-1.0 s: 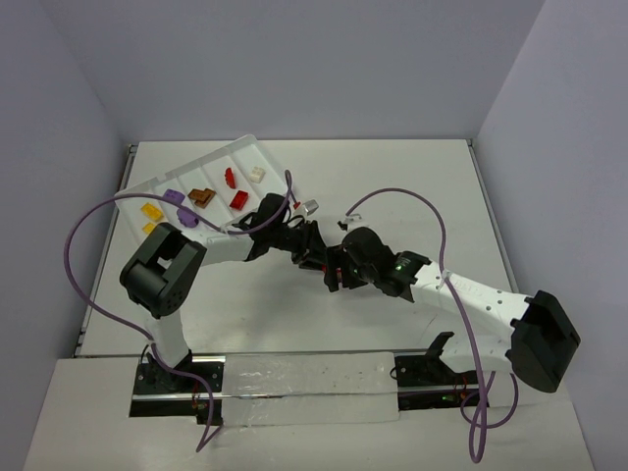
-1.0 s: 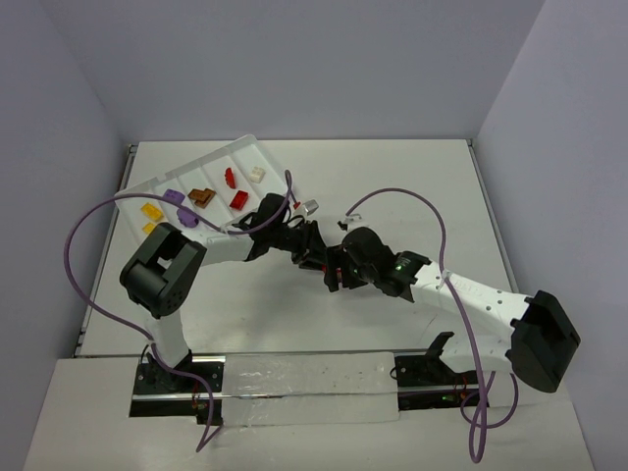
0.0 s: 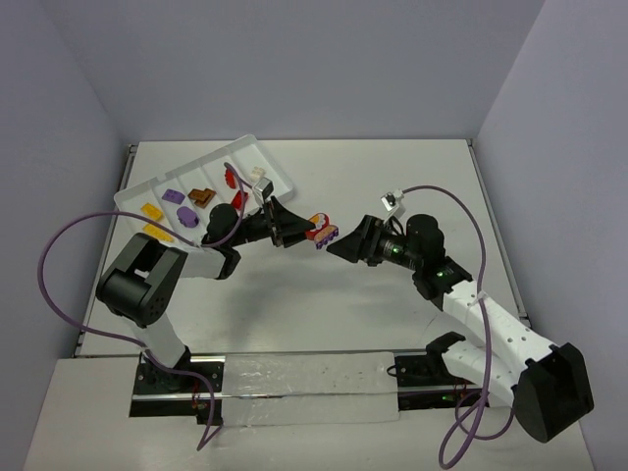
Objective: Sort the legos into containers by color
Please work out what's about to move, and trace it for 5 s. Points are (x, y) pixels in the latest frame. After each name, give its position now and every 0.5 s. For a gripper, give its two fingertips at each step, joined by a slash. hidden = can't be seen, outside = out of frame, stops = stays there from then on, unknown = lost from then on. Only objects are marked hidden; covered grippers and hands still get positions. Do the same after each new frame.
red rounded lego with printed face: (317, 225) (319, 226) (319, 226) (306, 212) (253, 158) (226, 185) (224, 173) stops
purple lego with orange print: (327, 236) (325, 240) (325, 245) (331, 258) (350, 270) (357, 271) (359, 273) (358, 273) (323, 276) (283, 280) (268, 278)
robot's left gripper: (316, 231)/(315, 225) (316, 231)/(315, 226) (318, 233)/(317, 228) (302, 218)/(301, 213) (243, 159)/(250, 154) (219, 191)/(228, 187) (215, 173)/(223, 169) (208, 176)/(231, 165) (208, 162)/(234, 151) (206, 215)/(233, 202) (228, 237)/(257, 226)
robot's right gripper: (328, 246)/(342, 249) (323, 238)/(332, 241) (321, 235)/(326, 238) (328, 252)/(332, 253) (348, 258)/(357, 260) (354, 261)/(363, 262) (356, 262)/(366, 264) (357, 263)/(367, 265) (318, 269)/(328, 269) (282, 273)/(294, 273) (286, 261)/(309, 261)

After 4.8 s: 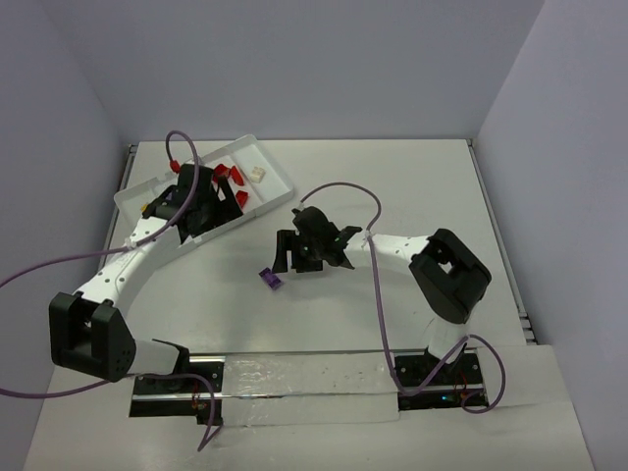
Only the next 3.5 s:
purple lego with orange print: (270, 279) (264, 278) (264, 278) (263, 279) (194, 223) (172, 198) (179, 199) (182, 202)
robot's left gripper: (212, 225)/(240, 213) (248, 265)/(276, 251) (254, 281)/(274, 269) (259, 280)/(267, 275) (189, 221)/(196, 214) (165, 195)/(171, 187) (162, 205)/(177, 187) (156, 176)/(176, 155)
robot's right gripper: (274, 270)/(297, 269) (336, 235)/(359, 241) (337, 238)/(361, 243) (338, 238)/(361, 243) (339, 237)/(363, 242) (339, 238)/(363, 242) (339, 238)/(363, 242) (343, 239)/(370, 244)

